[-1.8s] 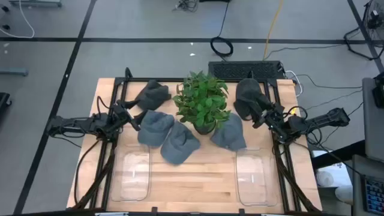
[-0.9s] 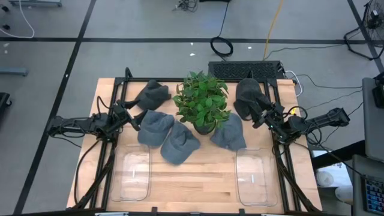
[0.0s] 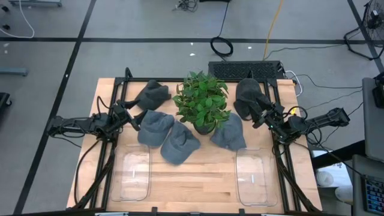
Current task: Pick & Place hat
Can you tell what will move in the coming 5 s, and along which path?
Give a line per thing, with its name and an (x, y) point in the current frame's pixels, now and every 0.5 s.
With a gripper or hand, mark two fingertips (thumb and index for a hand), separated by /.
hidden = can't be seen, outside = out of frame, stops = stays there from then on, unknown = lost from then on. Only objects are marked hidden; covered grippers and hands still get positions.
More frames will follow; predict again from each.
robot's right gripper: (247, 107)/(254, 100) (248, 107)/(255, 100) (248, 106)/(255, 100) (249, 106)/(256, 99) (245, 109)/(254, 99) (248, 98)/(259, 88) (249, 102)/(258, 89) (250, 106)/(260, 96) (258, 97)/(268, 86) (256, 105)/(266, 95) (252, 110)/(259, 99)

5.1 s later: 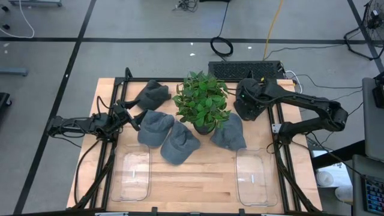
black baseball cap: (249, 99) (249, 99) (249, 99) (251, 103) (256, 101) (260, 92) (263, 77) (266, 60) (266, 48) (258, 48) (252, 56)
robot's right gripper: (252, 110)/(259, 100) (253, 112)/(260, 102) (254, 108)/(258, 102) (265, 106)/(265, 105) (271, 96)/(271, 96) (272, 78)/(272, 78) (275, 64)/(275, 63) (280, 41)/(281, 41) (289, 15)/(290, 15) (278, 15)/(278, 14) (266, 31)/(267, 30)

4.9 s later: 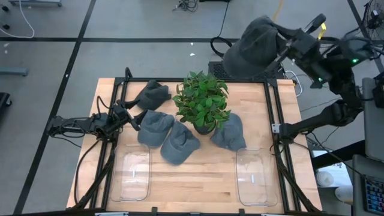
black baseball cap: (253, 49) (248, 83) (257, 121) (265, 143) (272, 159) (276, 161) (268, 148) (264, 145) (261, 148) (257, 153) (255, 156)
robot's right gripper: (268, 26)/(269, 26) (262, 59)/(262, 58) (265, 99)/(264, 98) (274, 133)/(274, 133) (279, 156)/(279, 155) (281, 155)/(281, 154) (268, 141)/(268, 141) (267, 141)/(266, 141) (264, 143)/(264, 143) (262, 146)/(261, 146) (259, 156)/(259, 156)

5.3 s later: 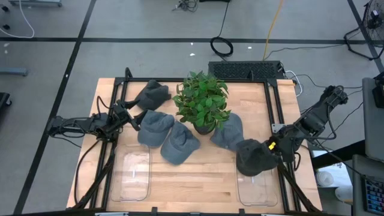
robot's right gripper: (260, 151)/(260, 151) (262, 149)/(258, 149) (262, 137)/(257, 131) (256, 137)/(254, 126) (255, 142)/(254, 134) (254, 163)/(254, 162) (260, 174)/(260, 174) (269, 166)/(269, 166) (267, 154)/(267, 154) (265, 146)/(265, 146) (264, 155)/(264, 155)

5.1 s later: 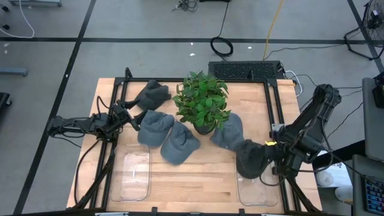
human hand: outside outside outside outside outside outside outside outside (237, 204)/(244, 195) (219, 203)/(226, 192) (215, 206)/(225, 197)
robot's right gripper: (264, 154)/(264, 154) (267, 142)/(267, 142) (265, 119)/(266, 111) (258, 93)/(265, 80) (256, 55)/(269, 44) (247, 34)/(261, 24) (235, 28)/(247, 19) (224, 33)/(232, 26) (214, 48)/(220, 44) (206, 60)/(212, 58) (208, 68)/(215, 65)

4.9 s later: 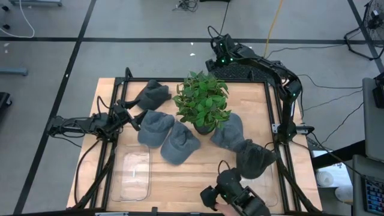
black baseball cap: hidden hidden hidden hidden hidden hidden (210, 84) (212, 71) (216, 53) (225, 34) (234, 47)
human hand: (215, 206)/(225, 197) (214, 209)/(223, 200) (212, 212)/(221, 202) (213, 213)/(220, 205) (215, 214)/(220, 208) outside outside outside outside outside outside
robot's right gripper: (207, 66)/(215, 64) (205, 77)/(212, 74) (206, 82)/(213, 78) (205, 86)/(210, 83) (205, 85)/(205, 85) (205, 76)/(205, 76) (207, 71)/(207, 71) (214, 61)/(214, 61) (222, 36)/(222, 36) (245, 15)/(245, 15) (274, 16)/(274, 16)

